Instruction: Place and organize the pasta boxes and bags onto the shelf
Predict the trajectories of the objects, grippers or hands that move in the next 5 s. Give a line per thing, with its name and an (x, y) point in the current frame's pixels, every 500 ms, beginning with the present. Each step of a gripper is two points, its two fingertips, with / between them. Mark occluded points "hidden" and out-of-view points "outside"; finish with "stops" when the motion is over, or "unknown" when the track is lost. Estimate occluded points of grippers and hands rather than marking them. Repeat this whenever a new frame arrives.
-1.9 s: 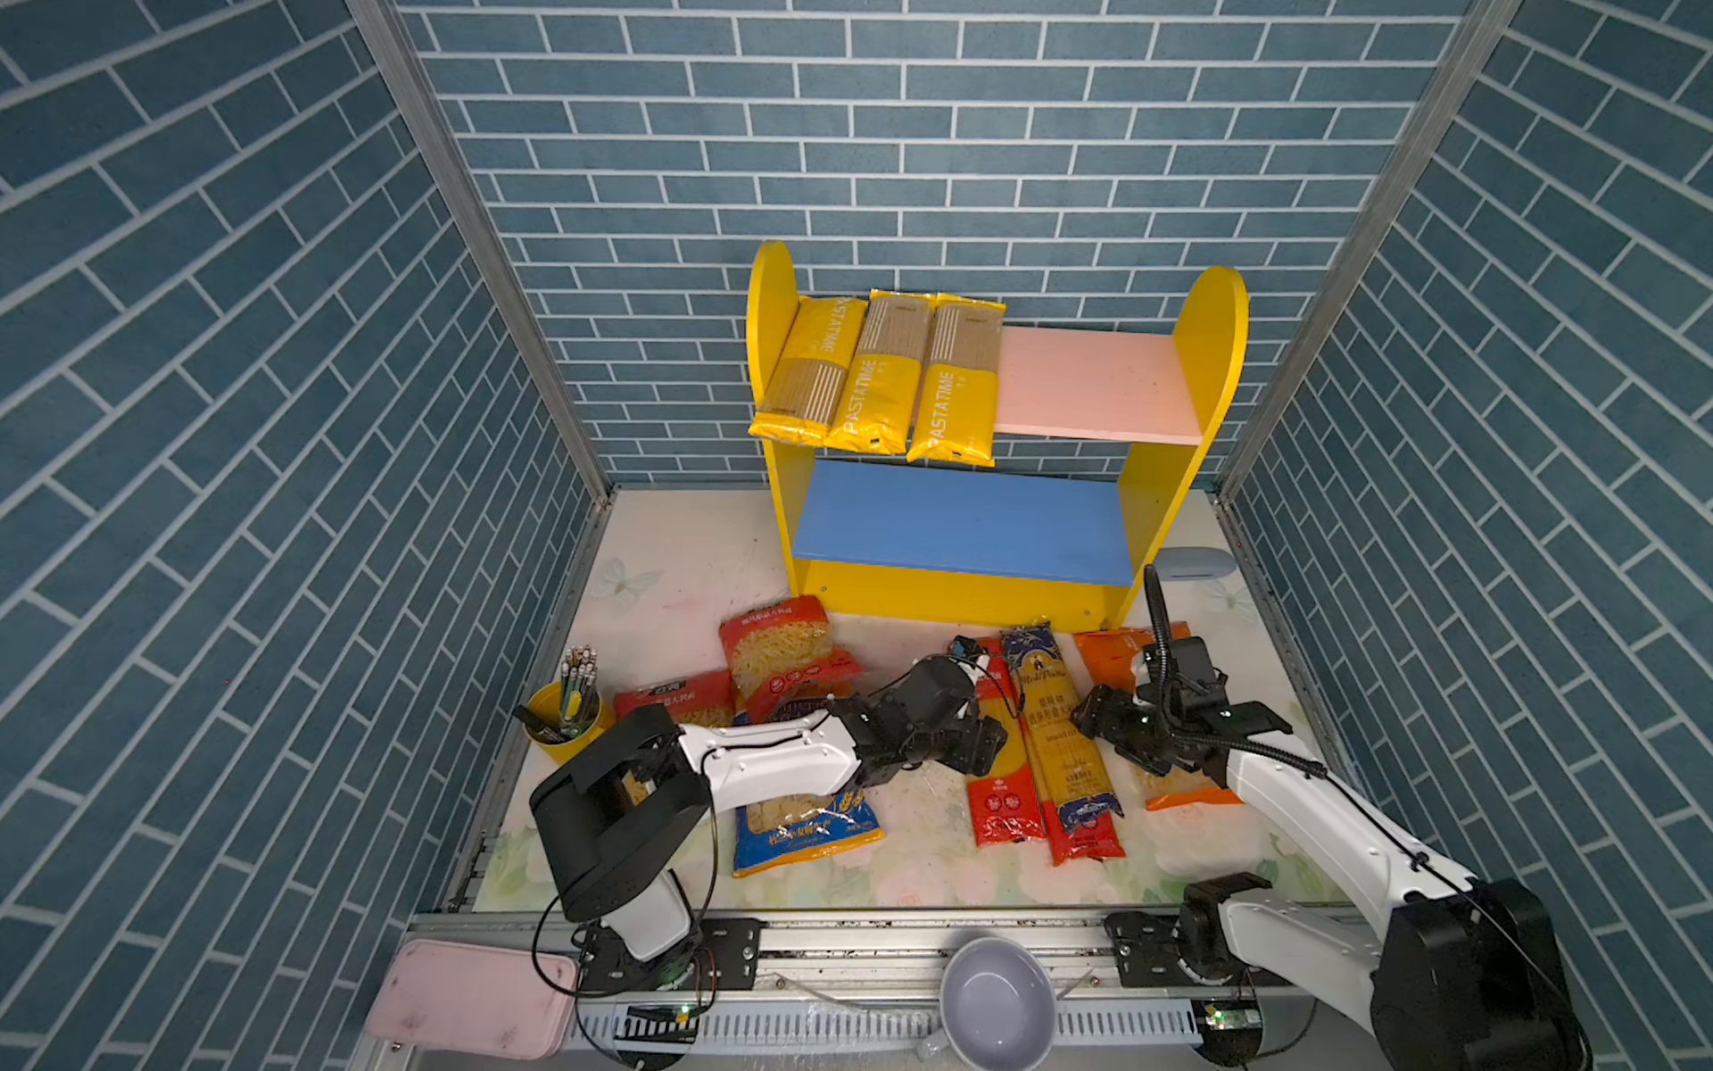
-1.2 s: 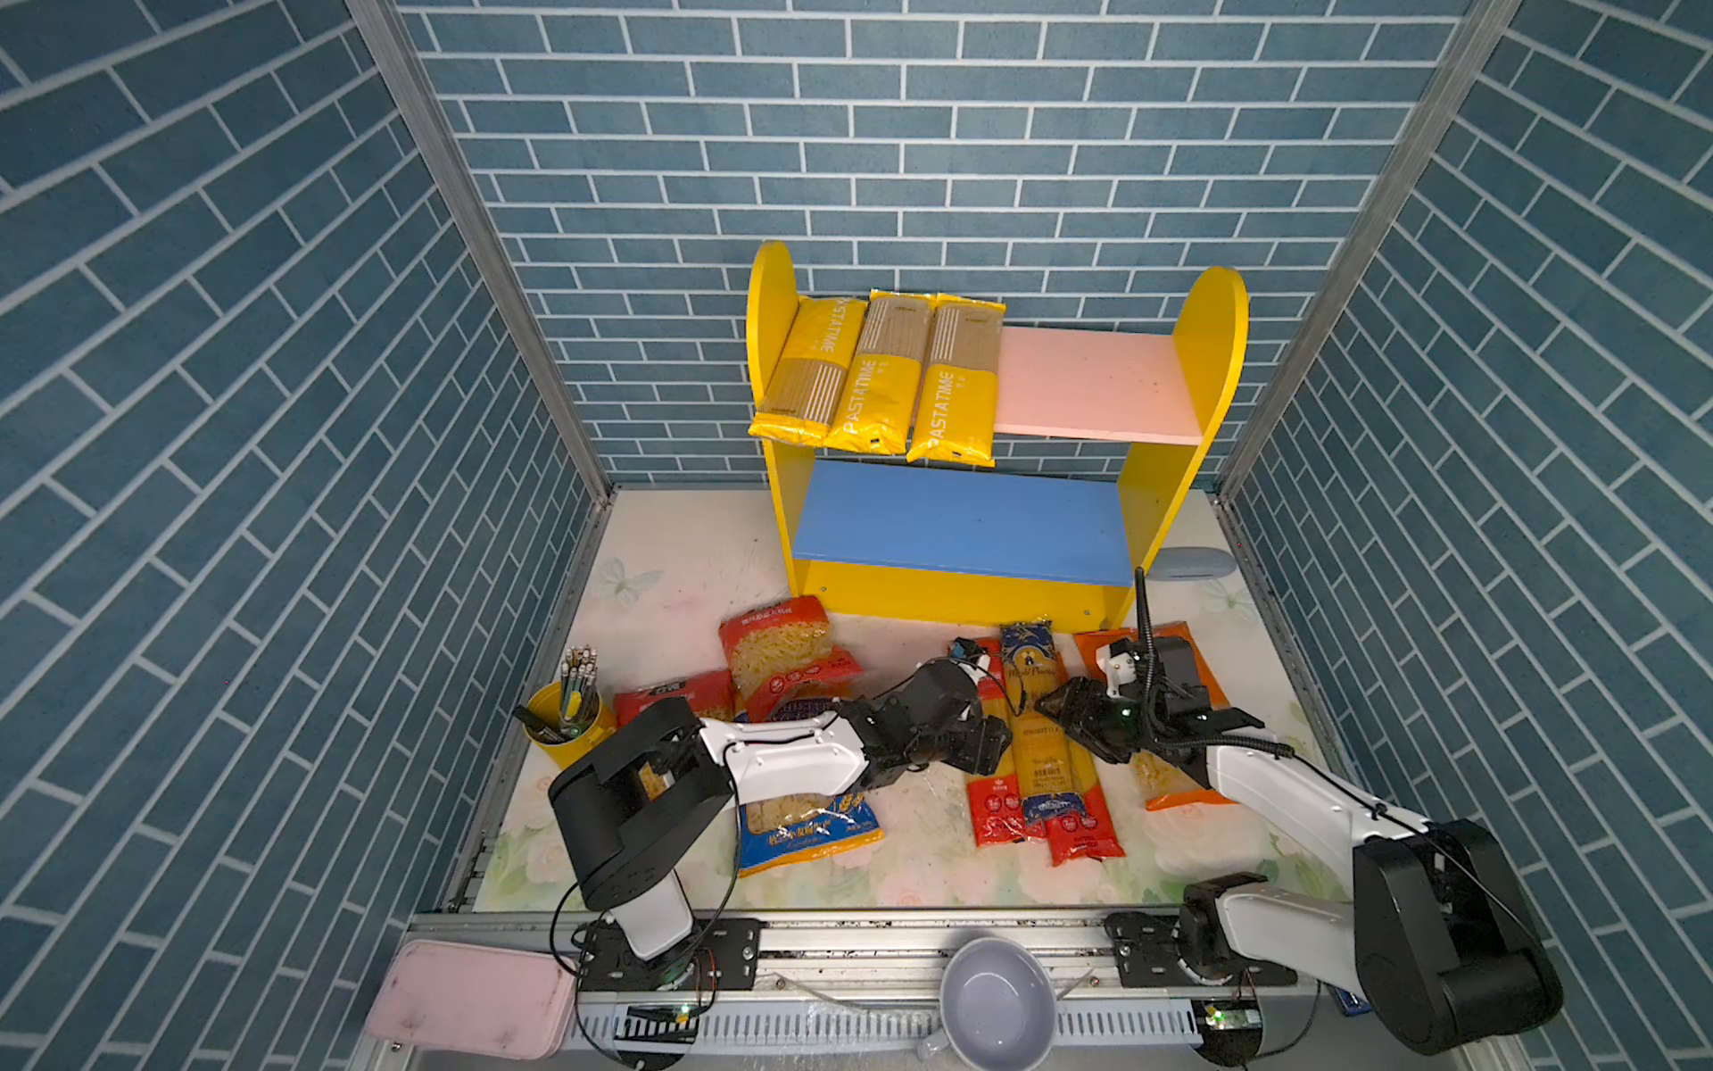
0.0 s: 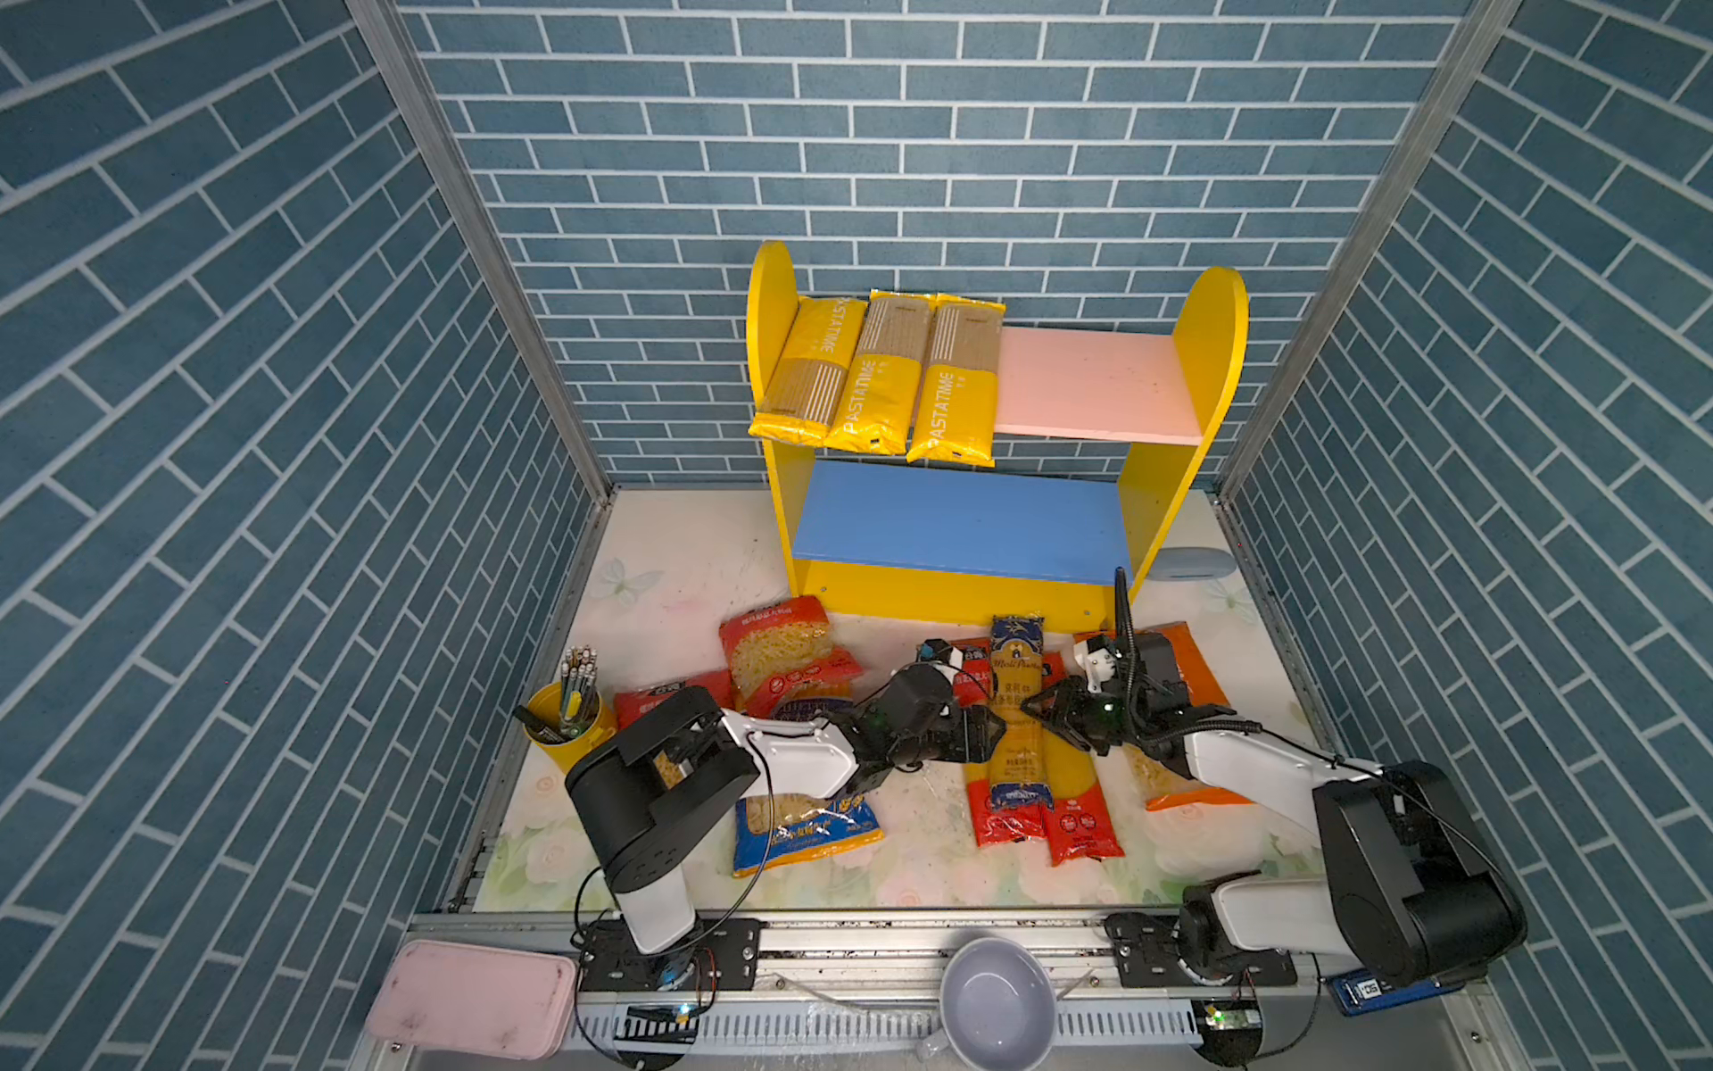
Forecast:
blue and yellow spaghetti bag: (1017, 712) (998, 707) (998, 710) (1012, 723) (1025, 739) (1020, 683) (1044, 629) (1052, 555) (1048, 444) (1063, 383) (1041, 376)
robot's left gripper: (961, 724)/(1004, 726) (970, 725)/(999, 725) (962, 726)/(993, 725) (943, 710)/(977, 711) (935, 684)/(973, 691) (934, 652)/(972, 658) (934, 596)/(976, 611) stops
robot's right gripper: (1021, 708)/(1033, 719) (996, 702)/(1010, 715) (1003, 707)/(1008, 712) (1014, 718)/(1017, 721) (1027, 733)/(1030, 735) (1023, 681)/(1025, 683) (1050, 632)/(1051, 633) (1065, 568)/(1067, 569) (1051, 432)/(1053, 433) (1067, 378)/(1069, 381) (1047, 362)/(1049, 365)

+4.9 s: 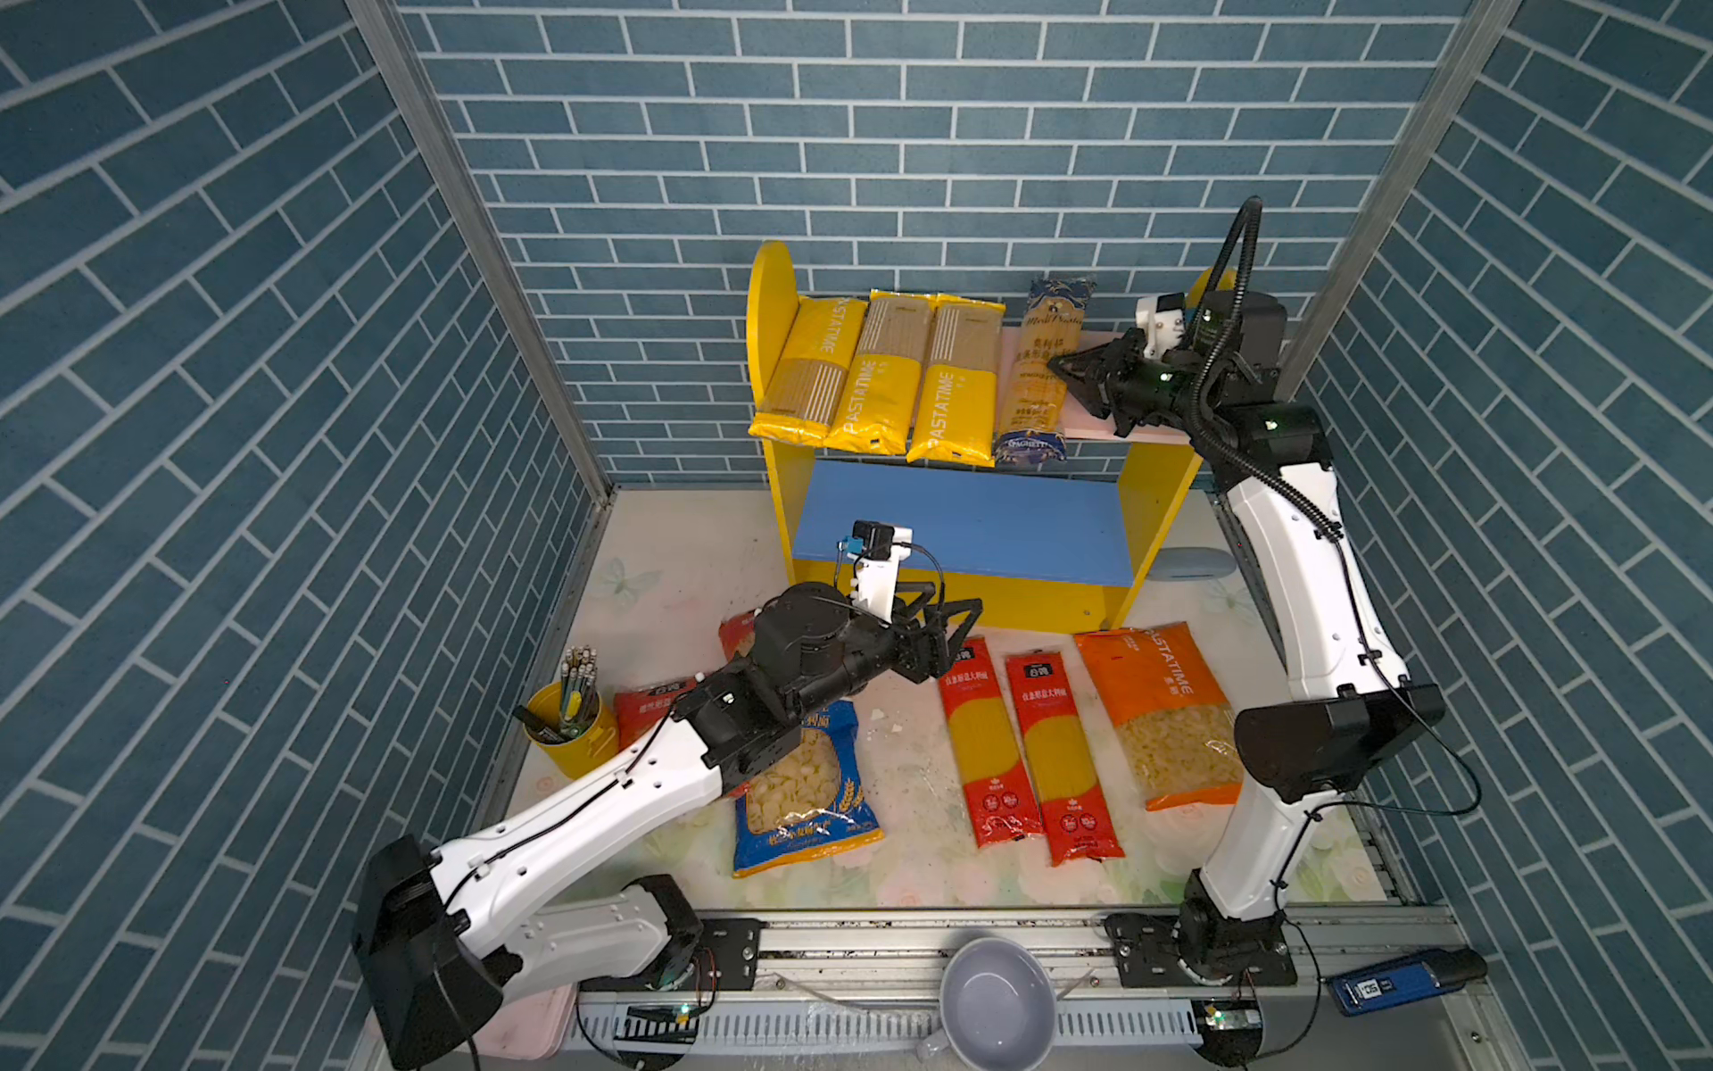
red spaghetti bag: (988, 742) (988, 742) (988, 742) (988, 742) (988, 742) (988, 742) (986, 742) (977, 740) (958, 737) (942, 733) (941, 729)
robot's left gripper: (936, 587)/(979, 604) (941, 590)/(984, 606) (924, 614)/(974, 629) (913, 671)/(964, 686) (908, 695)/(959, 706) (880, 717)/(933, 720) (893, 729)/(944, 730) (907, 737)/(950, 734) (904, 733)/(941, 727) (906, 736)/(937, 731) (919, 736)/(937, 733)
robot's right gripper: (1051, 363)/(1052, 366) (1036, 361)/(1044, 380) (1057, 420)/(1069, 440) (1037, 595)/(1052, 601) (1020, 716)/(1038, 723) (1015, 732)/(1044, 741) (1004, 726)/(1033, 734) (988, 732)/(1011, 740) (952, 718)/(971, 729) (950, 721)/(984, 743) (938, 713)/(956, 728)

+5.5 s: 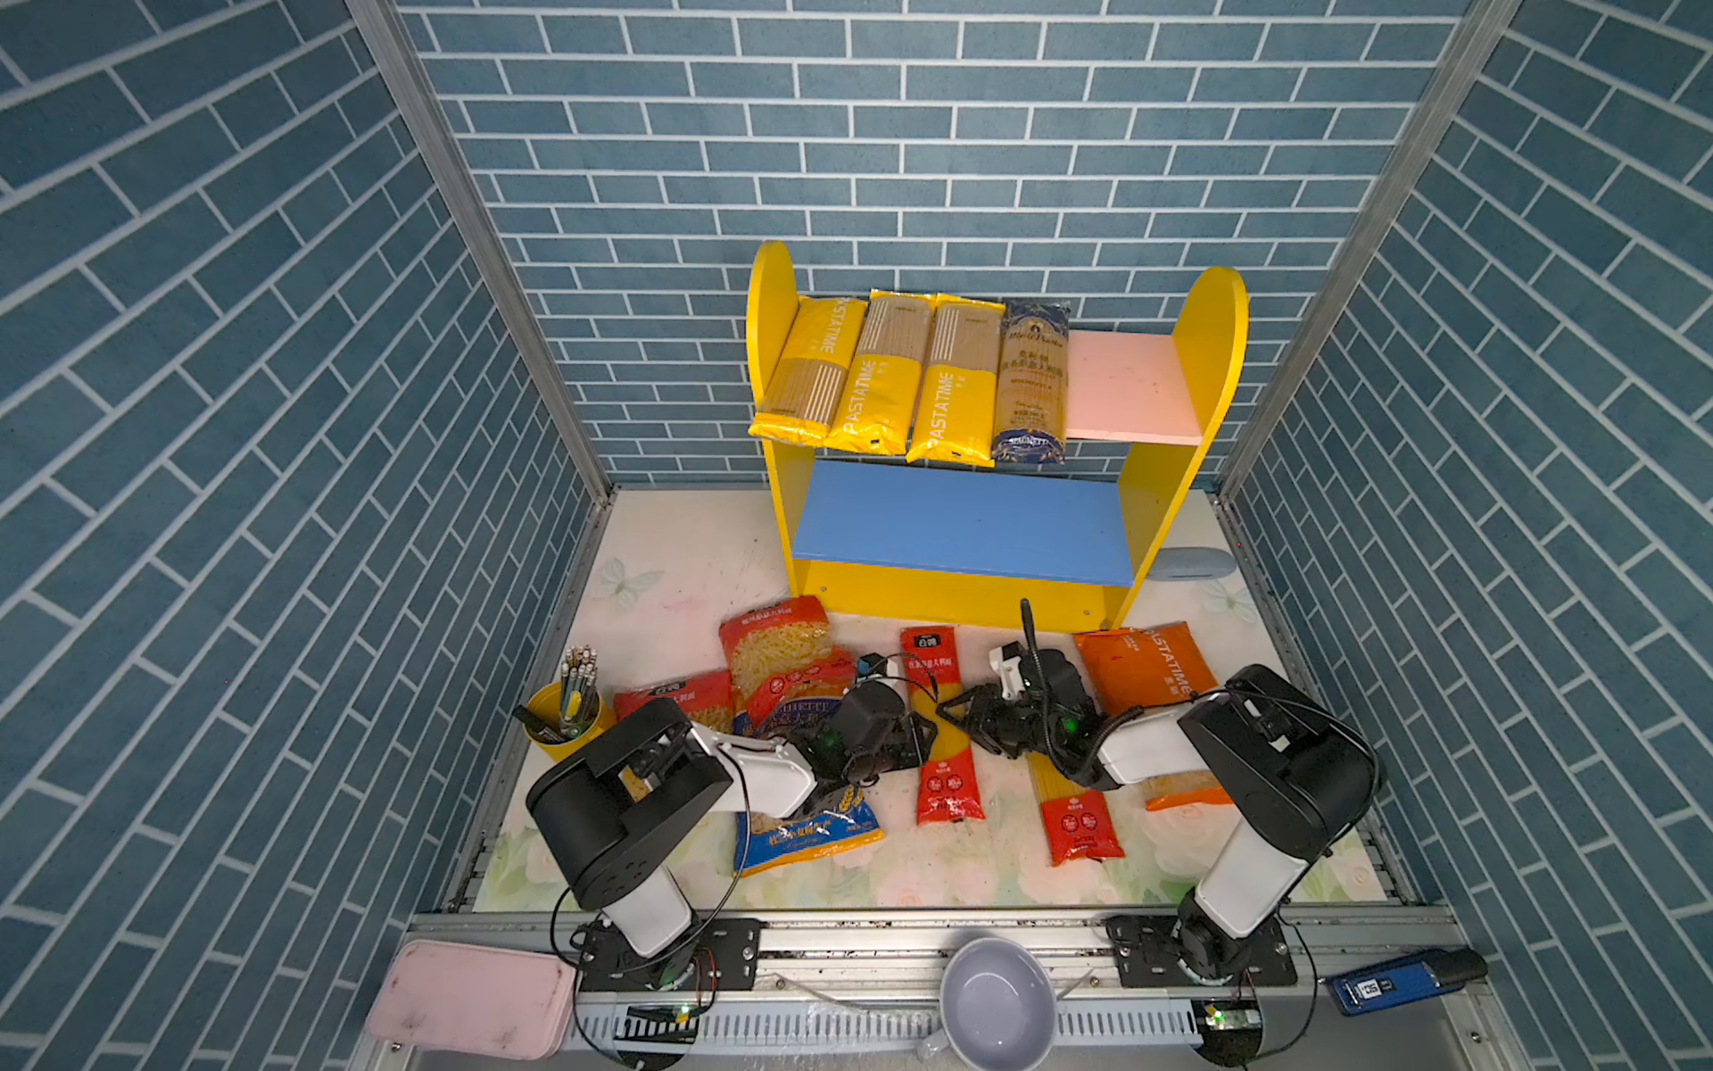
red spaghetti bag: (939, 726) (950, 715) (959, 704) (964, 688) (965, 675) (966, 661) (969, 649) (978, 635) (1008, 582) (1086, 434) (1152, 343)
robot's left gripper: (919, 734)/(937, 731) (914, 711)/(938, 706) (894, 675)/(929, 662) (926, 640)/(952, 628) (937, 625)/(962, 615) (961, 596)/(968, 594) (968, 584)/(975, 584) (971, 560)/(985, 562) (944, 527)/(977, 543) (921, 540)/(958, 552) (917, 575)/(955, 583)
robot's right gripper: (937, 712)/(948, 721) (945, 713)/(949, 717) (959, 687)/(962, 690) (963, 676)/(965, 679) (970, 659)/(971, 661) (977, 650)/(979, 656) (973, 668)/(976, 666) (983, 653)/(983, 652) (1002, 609)/(1004, 608) (1091, 431)/(1094, 435) (1133, 351)/(1136, 358)

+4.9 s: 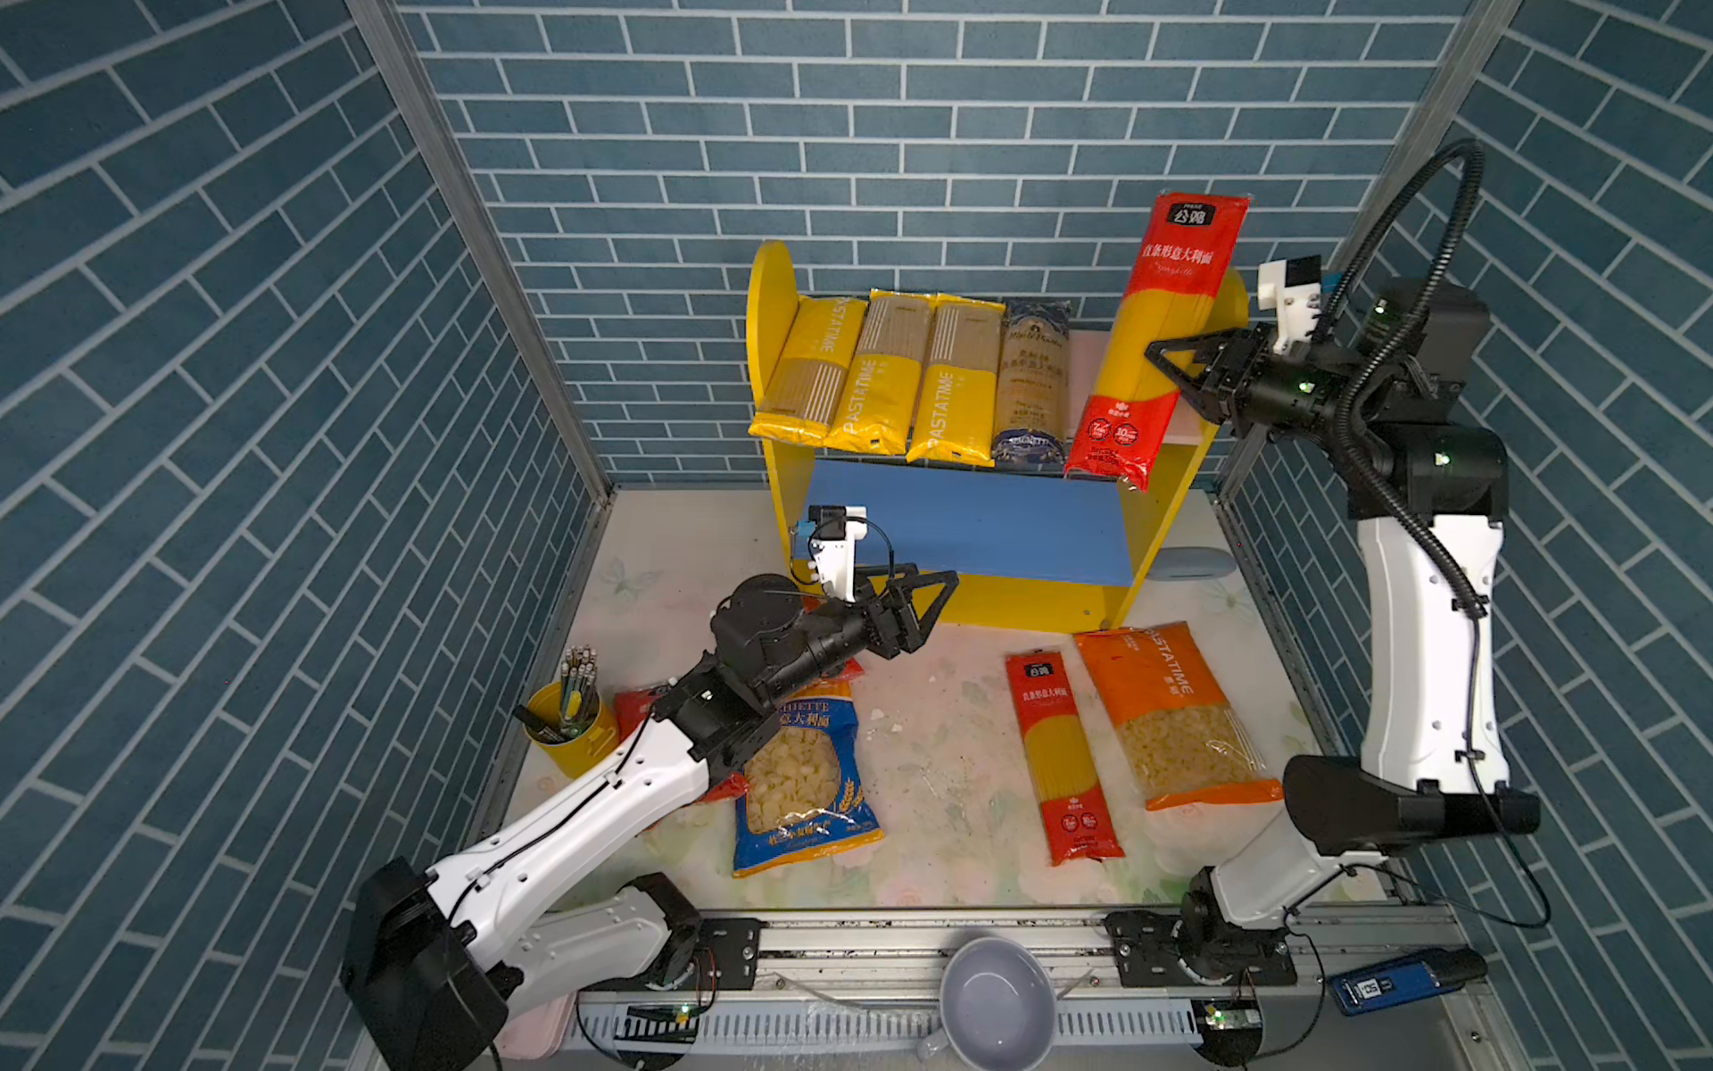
red spaghetti bag: (1156, 340) (1136, 356) (1116, 373) (1100, 386) stops
robot's left gripper: (917, 568)/(955, 577) (925, 592)/(961, 595) (933, 595)/(968, 598) (935, 595)/(970, 597) (938, 599)/(973, 602) (944, 603)/(979, 607) (949, 608)/(983, 614) (947, 611)/(982, 617) (947, 612)/(983, 618) (968, 646)/(1011, 666) (979, 703)/(1022, 719)
robot's right gripper: (1146, 351)/(1149, 357) (1121, 372)/(1125, 377) (1096, 374)/(1101, 379) (1090, 373)/(1109, 383) (1122, 417)/(1163, 435) (1098, 456)/(1124, 491) (1086, 433)/(1094, 452) (1089, 417)/(1093, 427) (1075, 414)/(1085, 446) (1078, 553)/(1089, 574) (1070, 679)/(1098, 703)

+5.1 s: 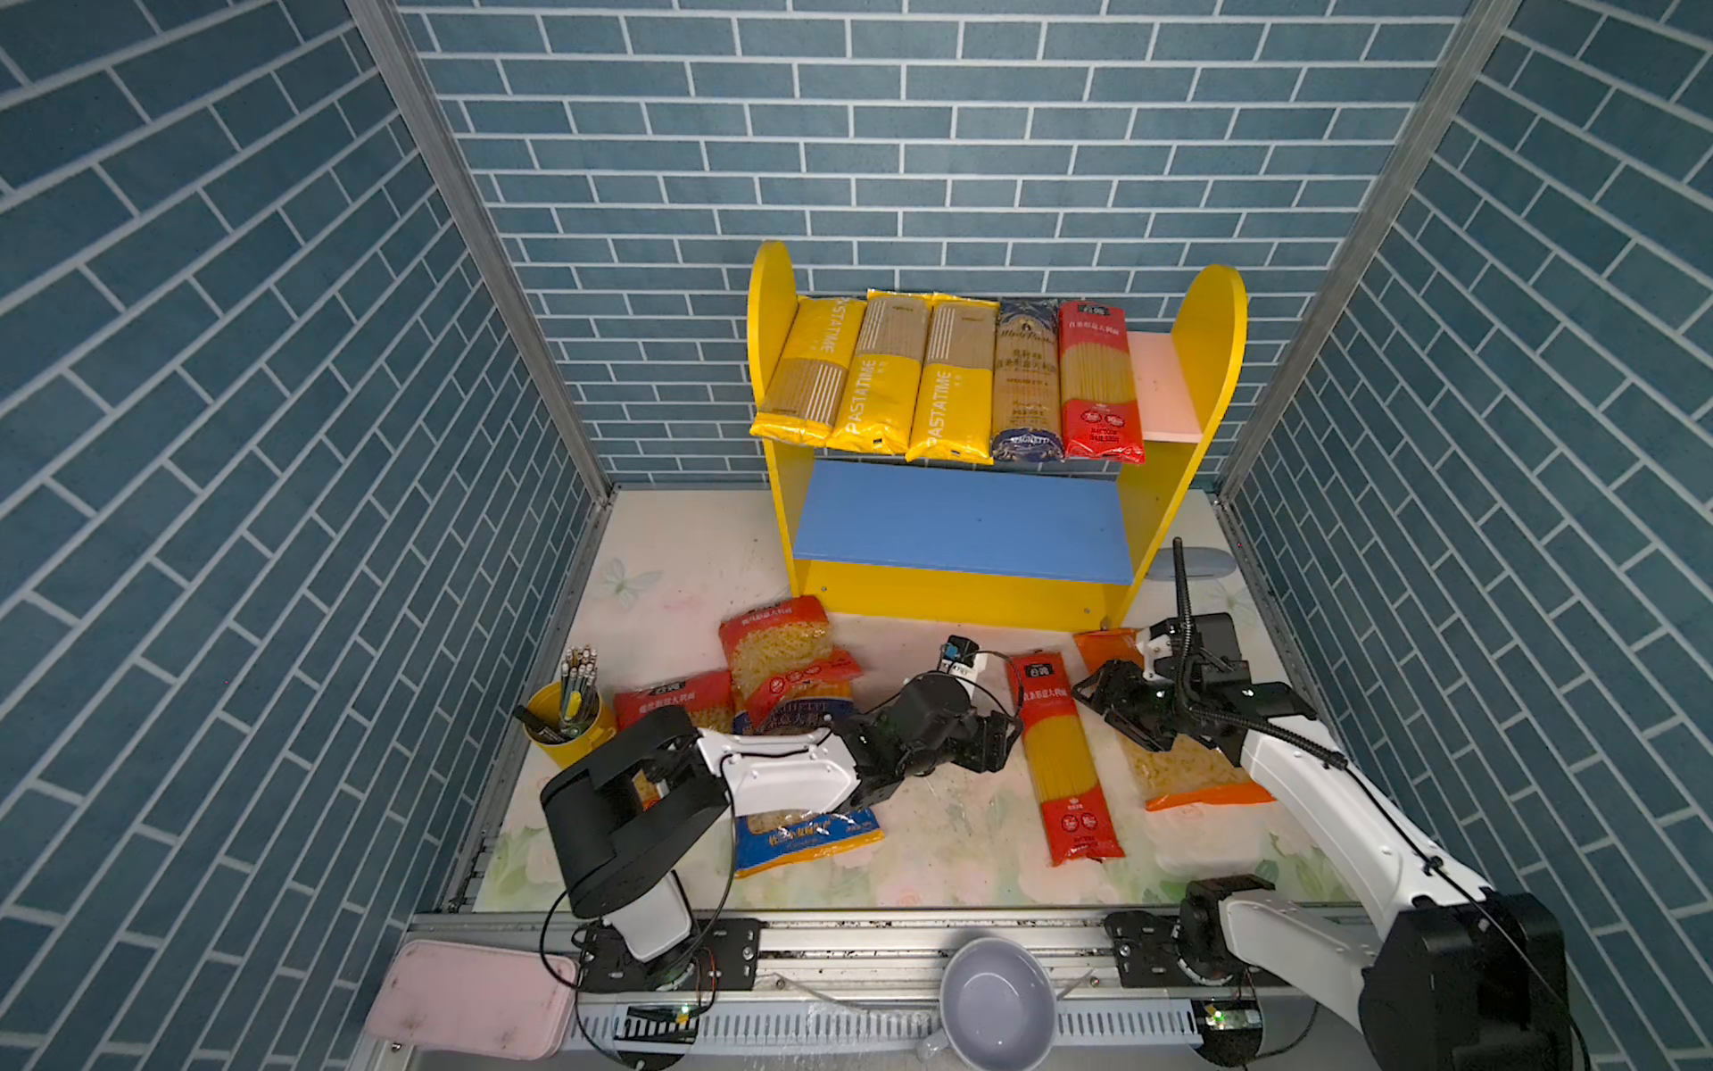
red spaghetti bag: (1060, 755) (1051, 754) (1015, 748) (1002, 741) (997, 724) (1000, 701) (1004, 677) (979, 662) (970, 654) stops
robot's left gripper: (979, 713)/(1021, 727) (984, 733)/(1027, 741) (969, 736)/(1006, 734) (977, 736)/(1004, 733) (966, 733)/(993, 729) (942, 693)/(971, 687) (933, 660)/(957, 652) (940, 646)/(959, 636) (956, 614)/(968, 609) stops
robot's right gripper: (1074, 693)/(1104, 717) (1053, 733)/(1086, 755) (1027, 716)/(1054, 741) (1006, 729)/(1026, 745) (1004, 717)/(1006, 721) (1018, 719)/(1018, 720) (1009, 660)/(1009, 660) (982, 640)/(983, 640) stops

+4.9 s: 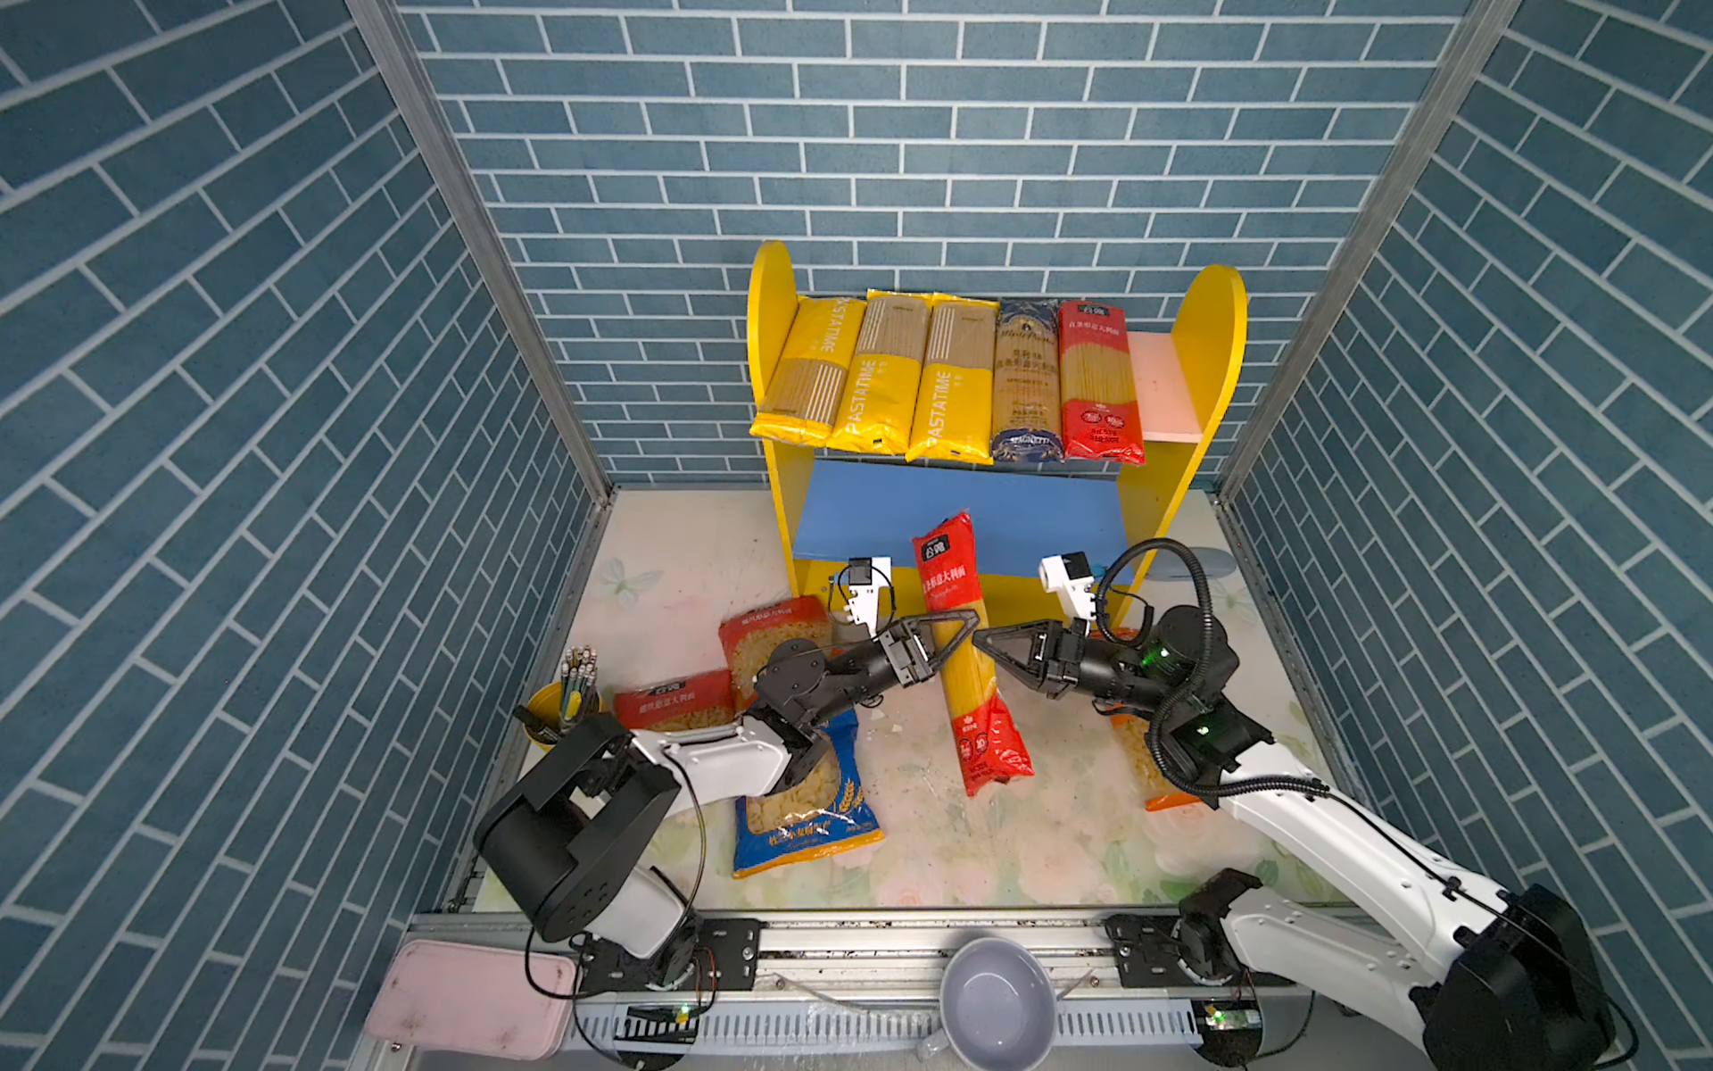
red spaghetti bag: (969, 656) (964, 643) (961, 664) (972, 659) (985, 595) (998, 531) (1006, 494) (1009, 473) (1013, 453) (1021, 446) (1031, 447)
robot's left gripper: (967, 617)/(975, 616) (946, 592)/(949, 591) (942, 614)/(948, 614) (956, 606)/(966, 611) (988, 552)/(996, 555) (993, 474)/(1000, 474) (997, 409)/(1005, 407) (988, 394)/(996, 391) (983, 387)/(990, 382) (974, 383)/(998, 366) (954, 380)/(982, 359)
robot's right gripper: (975, 637)/(975, 637) (976, 637)/(976, 637) (976, 658)/(976, 658) (990, 660)/(990, 660) (1005, 624)/(1008, 623) (1021, 615)/(1032, 616) (1024, 587)/(1029, 597) (1019, 551)/(1018, 565) (1026, 541)/(1024, 547) (1041, 538)/(1039, 541) (1052, 516)/(1053, 520)

